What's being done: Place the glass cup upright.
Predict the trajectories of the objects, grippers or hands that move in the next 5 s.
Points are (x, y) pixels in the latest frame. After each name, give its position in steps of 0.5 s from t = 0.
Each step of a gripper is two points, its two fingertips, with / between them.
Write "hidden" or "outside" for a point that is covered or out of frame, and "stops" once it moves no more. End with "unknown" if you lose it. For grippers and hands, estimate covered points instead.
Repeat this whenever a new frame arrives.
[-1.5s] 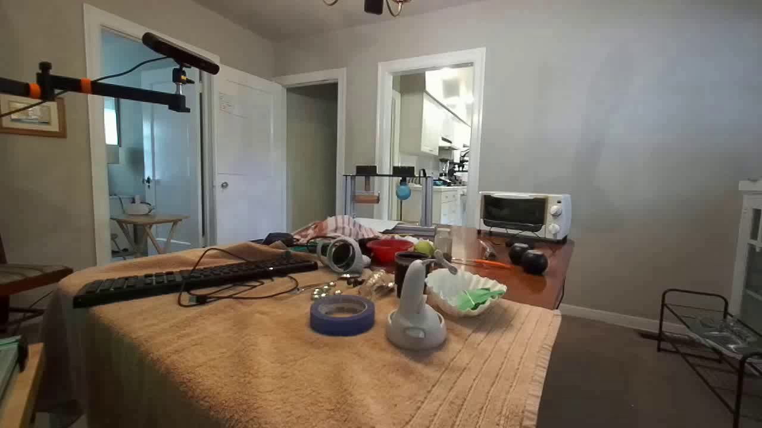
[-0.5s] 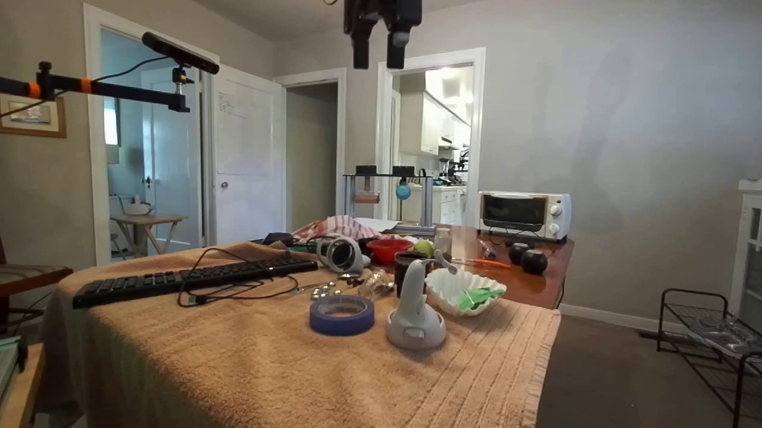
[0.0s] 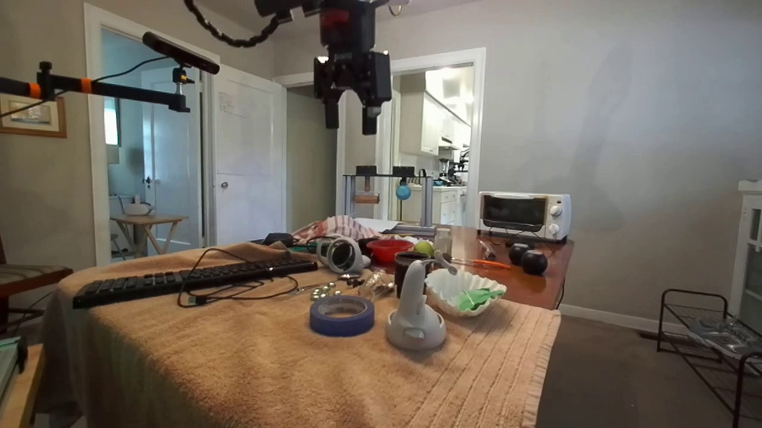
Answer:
gripper: (369, 135)/(334, 130) (376, 175)/(342, 167) (376, 176)/(342, 167) (371, 200)/(339, 191) (367, 233)/(332, 224) (373, 249)/(337, 242) (377, 244)/(340, 239) (389, 247)/(355, 246) (378, 264)/(348, 258) (387, 270)/(358, 263) (397, 272)/(368, 268)

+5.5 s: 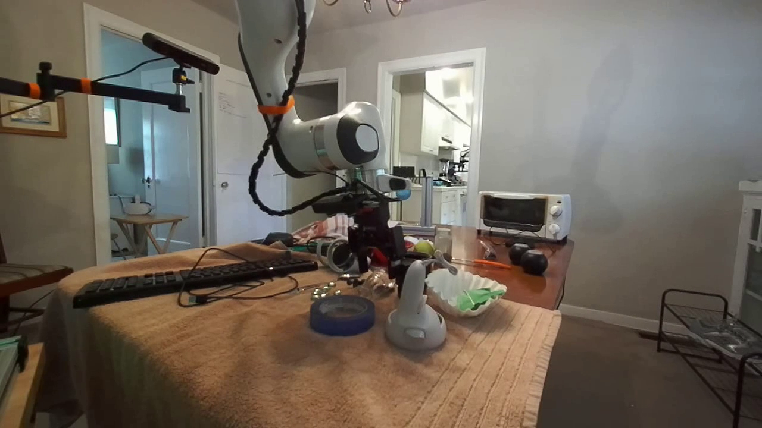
clear glass cup: (376, 283) (376, 283) (373, 283) (371, 283) (370, 284) (361, 281) (354, 272) (360, 265) (362, 243) (361, 227) (360, 211)
gripper: (393, 277)/(365, 272) (393, 284)/(366, 278) (387, 289)/(369, 284) (388, 288)/(371, 284) (387, 289)/(370, 285) (377, 289)/(359, 287) (371, 281)/(352, 280) (379, 269)/(360, 268) (378, 243)/(360, 239) (363, 212)/(347, 205) (370, 195)/(352, 187)

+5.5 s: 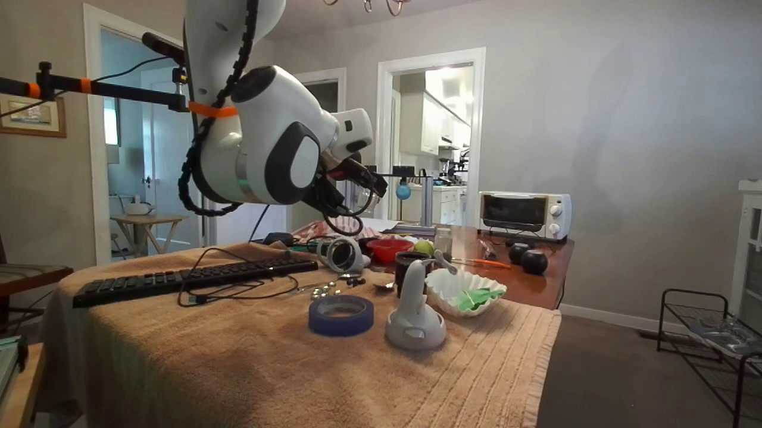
clear glass cup: (360, 196) (366, 214) (369, 235) (373, 248) (377, 261) (380, 271) stops
gripper: (379, 193)/(361, 185) (385, 207)/(367, 200) (383, 226)/(364, 219) (388, 240)/(369, 233) (388, 253)/(369, 246) (391, 259)/(373, 252) (391, 262)/(372, 255) (395, 263)/(366, 252) (392, 260)/(362, 249) (389, 242)/(359, 232) (392, 224)/(363, 216)

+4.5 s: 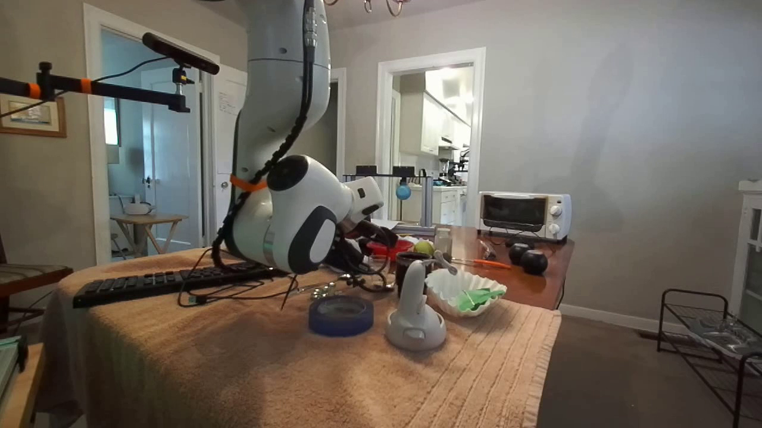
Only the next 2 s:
gripper: (389, 243)/(359, 233) (392, 226)/(362, 218) (389, 203)/(357, 199) (365, 201)/(330, 202) (352, 197)/(317, 198)

